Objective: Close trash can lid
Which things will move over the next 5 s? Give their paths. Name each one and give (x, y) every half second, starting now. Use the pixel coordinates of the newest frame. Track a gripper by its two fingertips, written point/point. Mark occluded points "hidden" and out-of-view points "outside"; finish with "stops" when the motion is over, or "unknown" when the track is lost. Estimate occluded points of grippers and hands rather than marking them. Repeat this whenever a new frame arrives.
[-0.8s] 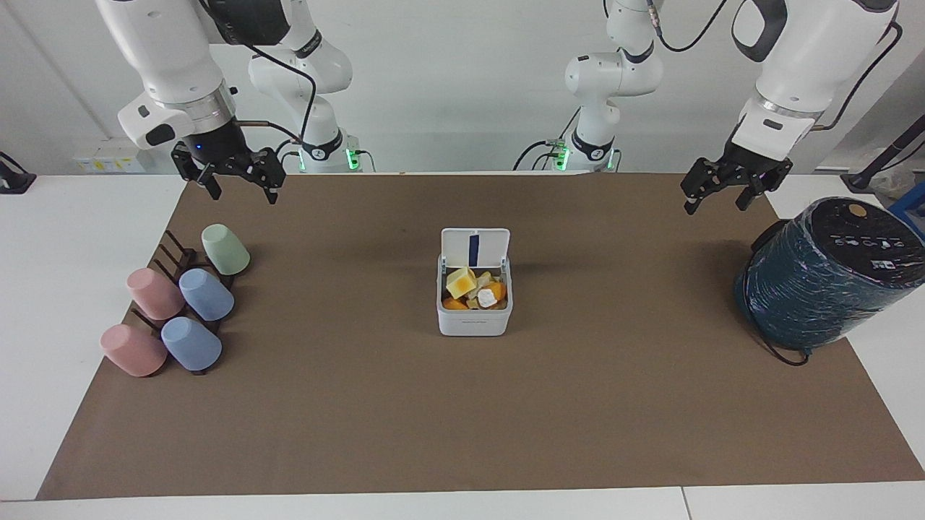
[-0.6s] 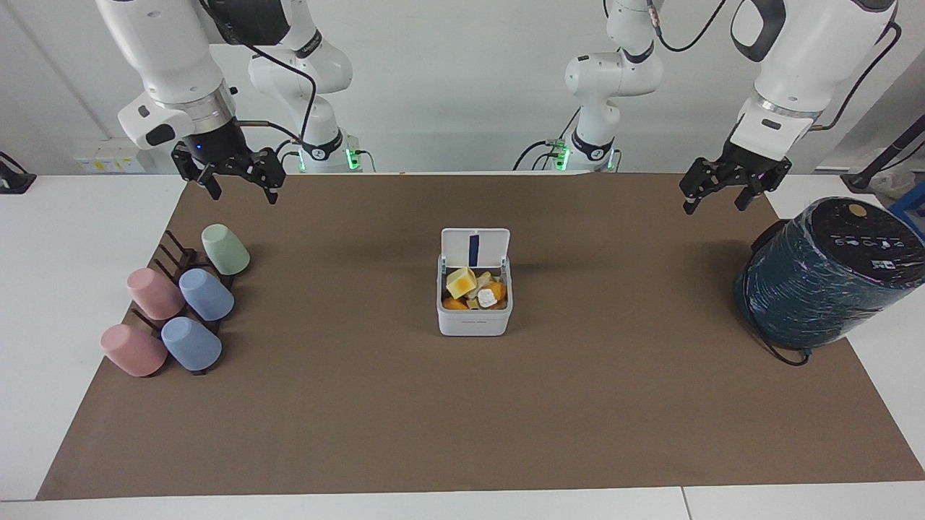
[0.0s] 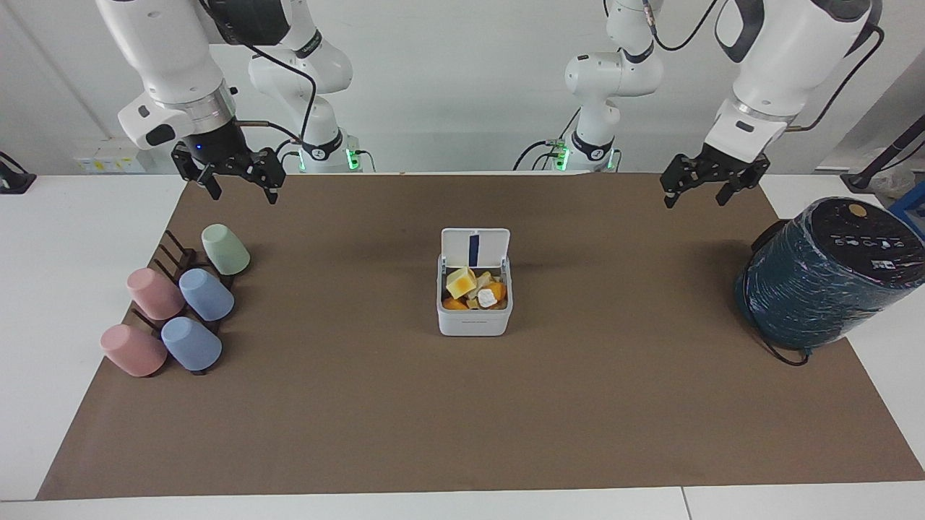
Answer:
white trash can lid: (474, 247) (474, 247) (474, 247) (474, 247) (474, 253) (474, 259) (474, 266) (474, 275) stops
robot's left gripper: (670, 204)/(719, 200) (567, 187)/(598, 185) (520, 199)/(541, 198) (475, 222)/(494, 220) (483, 244)/(493, 242) (484, 261)/(486, 261) (483, 267)/(484, 267) (487, 281)/(488, 281) (486, 290)/(486, 290) (484, 291)/(485, 291) (519, 279)/(520, 279)

